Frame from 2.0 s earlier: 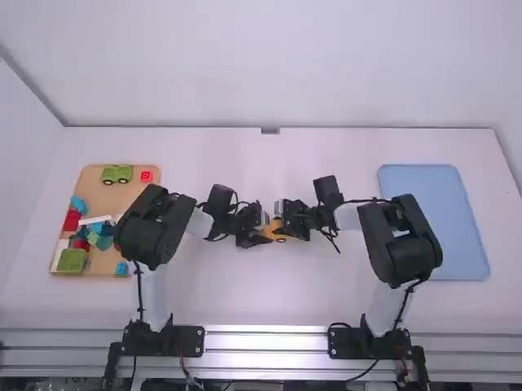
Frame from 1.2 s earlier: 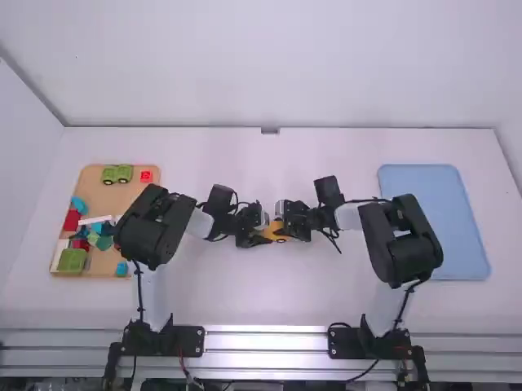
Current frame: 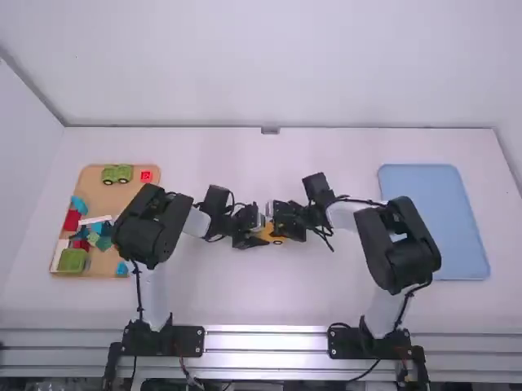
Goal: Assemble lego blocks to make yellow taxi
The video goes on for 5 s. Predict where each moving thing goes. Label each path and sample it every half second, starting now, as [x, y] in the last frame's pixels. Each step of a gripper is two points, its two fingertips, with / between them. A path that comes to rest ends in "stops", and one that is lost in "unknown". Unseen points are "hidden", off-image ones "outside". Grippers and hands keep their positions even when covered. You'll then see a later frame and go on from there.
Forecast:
yellow toy taxi: [271, 233] [271, 233] [271, 233] [271, 232] [272, 233] [273, 235] [273, 234] [268, 232] [260, 230] [259, 229] [272, 223]
robot's left gripper: [268, 226]/[269, 243] [269, 226]/[269, 243] [268, 226]/[268, 243] [268, 225]/[269, 242] [269, 226]/[270, 243] [270, 227]/[270, 244] [271, 221]/[271, 246] [265, 220]/[267, 249] [232, 201]/[240, 230] [219, 195]/[231, 223] [219, 195]/[230, 223]
robot's right gripper: [270, 234]/[270, 225] [270, 234]/[270, 226] [269, 233]/[269, 224] [269, 232]/[269, 224] [269, 235]/[269, 224] [268, 235]/[269, 214] [283, 232]/[286, 203] [284, 238]/[289, 209] [266, 245]/[270, 216] [253, 242]/[262, 214] [253, 232]/[259, 216]

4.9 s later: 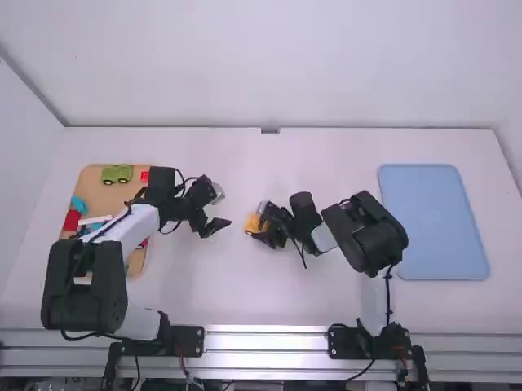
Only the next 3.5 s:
yellow toy taxi: [259, 226] [325, 210] [391, 195] [424, 212] [422, 233] hidden hidden hidden
robot's left gripper: [219, 195]/[230, 223] [215, 195]/[228, 222] [211, 188]/[225, 215] [211, 187]/[225, 214] [203, 177]/[224, 197] [179, 164]/[211, 183] [155, 166]/[192, 181] [145, 191]/[170, 194]
robot's right gripper: [252, 235]/[260, 216] [278, 210]/[287, 196] [375, 193]/[393, 191] [412, 216]/[432, 220] [407, 208]/[441, 216] [391, 179]/[433, 178] [375, 166]/[417, 162] [372, 194]/[397, 194]

